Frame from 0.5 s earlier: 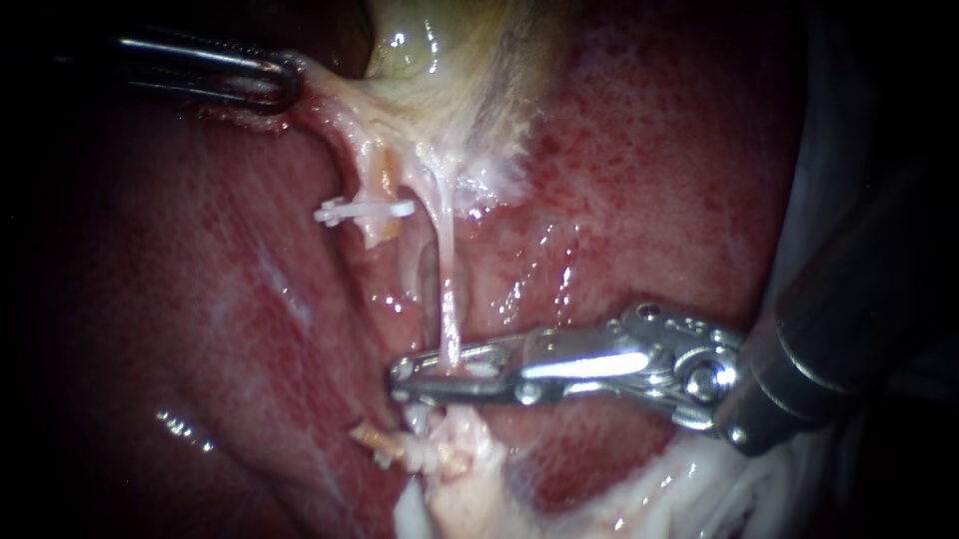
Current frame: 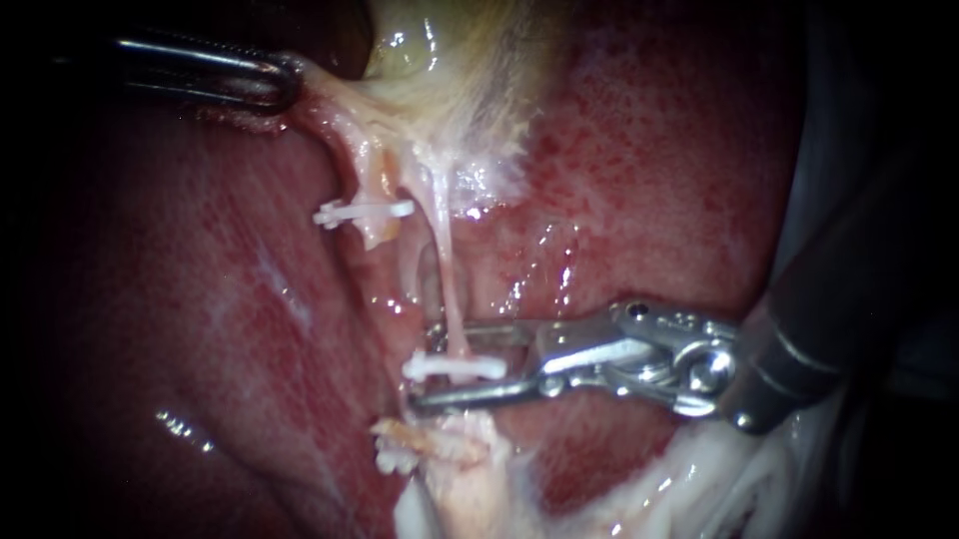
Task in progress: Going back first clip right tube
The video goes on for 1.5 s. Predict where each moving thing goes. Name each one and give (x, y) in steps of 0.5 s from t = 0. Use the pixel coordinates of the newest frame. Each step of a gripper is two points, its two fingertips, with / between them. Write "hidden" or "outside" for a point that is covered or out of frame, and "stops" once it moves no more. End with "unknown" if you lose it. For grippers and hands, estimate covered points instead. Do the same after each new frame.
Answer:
white surgical clip: (454, 367) (454, 367) (458, 368) (474, 371)
gallbladder with tubes: (430, 102) (430, 102) (435, 105) (454, 117)
left gripper: (298, 70)/(292, 96) (295, 72)/(289, 97) (305, 80)/(299, 104) (346, 111)/(340, 132)
right gripper: (429, 334)/(411, 403) (513, 286)/(501, 376) (583, 264)/(582, 360) (590, 268)/(592, 364)

